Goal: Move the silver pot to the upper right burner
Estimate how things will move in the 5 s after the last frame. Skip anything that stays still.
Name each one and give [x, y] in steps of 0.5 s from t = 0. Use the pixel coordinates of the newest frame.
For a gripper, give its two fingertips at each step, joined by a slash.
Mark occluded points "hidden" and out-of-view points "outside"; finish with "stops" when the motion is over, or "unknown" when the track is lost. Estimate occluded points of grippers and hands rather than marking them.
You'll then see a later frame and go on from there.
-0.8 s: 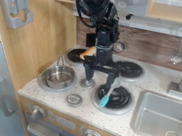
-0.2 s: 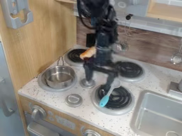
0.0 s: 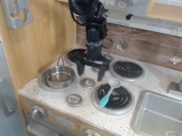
silver pot: [59, 76] [59, 76] [59, 77] [75, 75] [92, 74] [107, 73] [114, 70] [121, 67] [129, 64] [128, 67] [127, 69]
spoon with turquoise handle: [110, 93] [110, 93] [110, 93] [110, 93] [110, 93] [110, 92] [112, 88] [113, 84] [115, 80] stops
black robot gripper: [80, 76]/[99, 81] [64, 72]/[82, 78] [56, 79]/[74, 85] [78, 78]/[90, 83] [99, 77]/[107, 81] [117, 76]/[122, 79] [125, 74]/[129, 76] [132, 72]/[136, 73] [139, 69]/[142, 71] [131, 71]/[141, 75] [122, 73]/[139, 79]

